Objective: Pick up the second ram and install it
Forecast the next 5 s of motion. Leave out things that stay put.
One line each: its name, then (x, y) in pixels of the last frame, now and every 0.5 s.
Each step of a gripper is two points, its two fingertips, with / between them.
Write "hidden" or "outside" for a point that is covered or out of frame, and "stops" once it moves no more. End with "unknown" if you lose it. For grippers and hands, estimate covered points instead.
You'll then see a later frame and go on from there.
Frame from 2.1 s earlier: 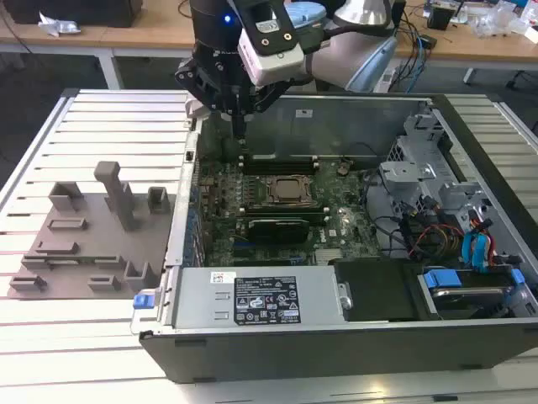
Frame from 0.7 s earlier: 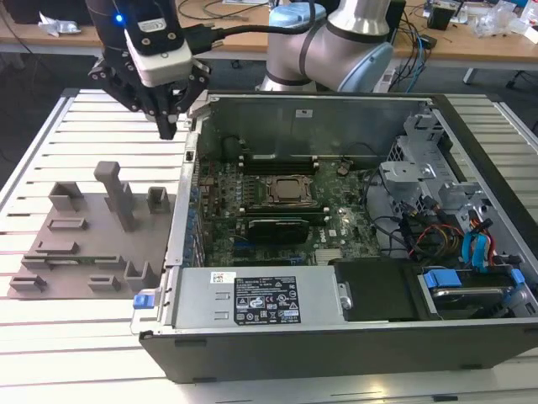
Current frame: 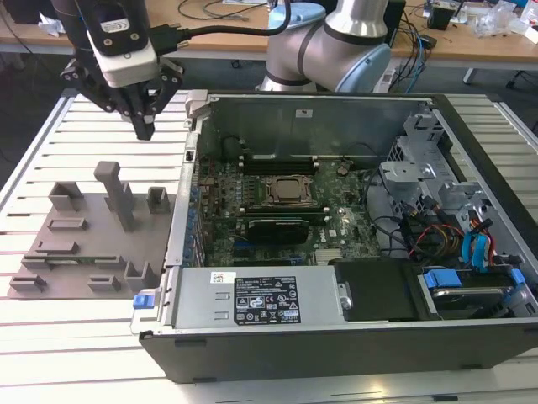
gripper: (152, 135)/(151, 135) (140, 135)/(140, 135) (129, 135)/(129, 135) (114, 136)/(114, 136) (101, 138)/(101, 138) (88, 139)/(87, 139) (78, 144)/(78, 144) (71, 152)/(71, 152) (66, 163)/(65, 163) (62, 168)/(62, 168) (58, 178)/(58, 178)

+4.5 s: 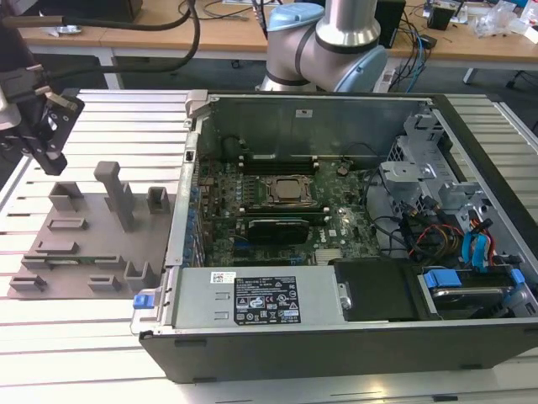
gripper: (62, 168)/(62, 168) (58, 178)/(58, 178) (57, 186)/(57, 186) (52, 186)/(51, 186) stops

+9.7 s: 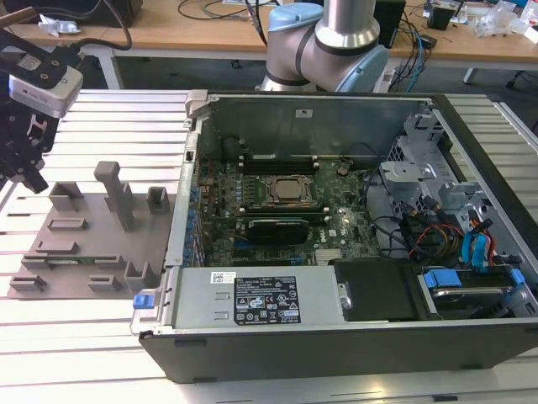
gripper: (43, 185)/(43, 186) (43, 186)/(43, 186) (42, 186)/(42, 186) (42, 186)/(42, 186) (41, 186)/(41, 186) (41, 186)/(41, 186) (41, 187)/(41, 187) (40, 187)/(40, 187) (39, 187)/(39, 187) (41, 185)/(38, 189) (44, 181)/(36, 194)

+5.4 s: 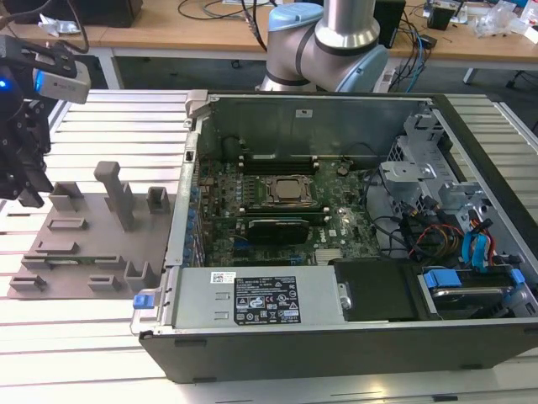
gripper: (48, 188)/(40, 201) (50, 192)/(42, 205) (51, 194)/(44, 207) (53, 196)/(45, 208) (53, 197)/(46, 210) (54, 199)/(47, 212) (55, 201)/(48, 213) (56, 202)/(49, 215) (57, 203)/(50, 216) stops

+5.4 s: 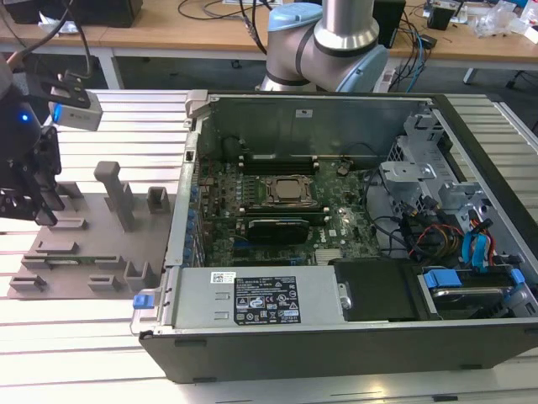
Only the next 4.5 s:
gripper: (59, 208)/(53, 220) (60, 209)/(54, 222) (61, 211)/(55, 223) (62, 212)/(56, 225) (63, 214)/(57, 226) (64, 216)/(59, 229) (68, 223)/(63, 235) (72, 231)/(68, 243) (71, 238)/(67, 250) (75, 244)/(71, 256)

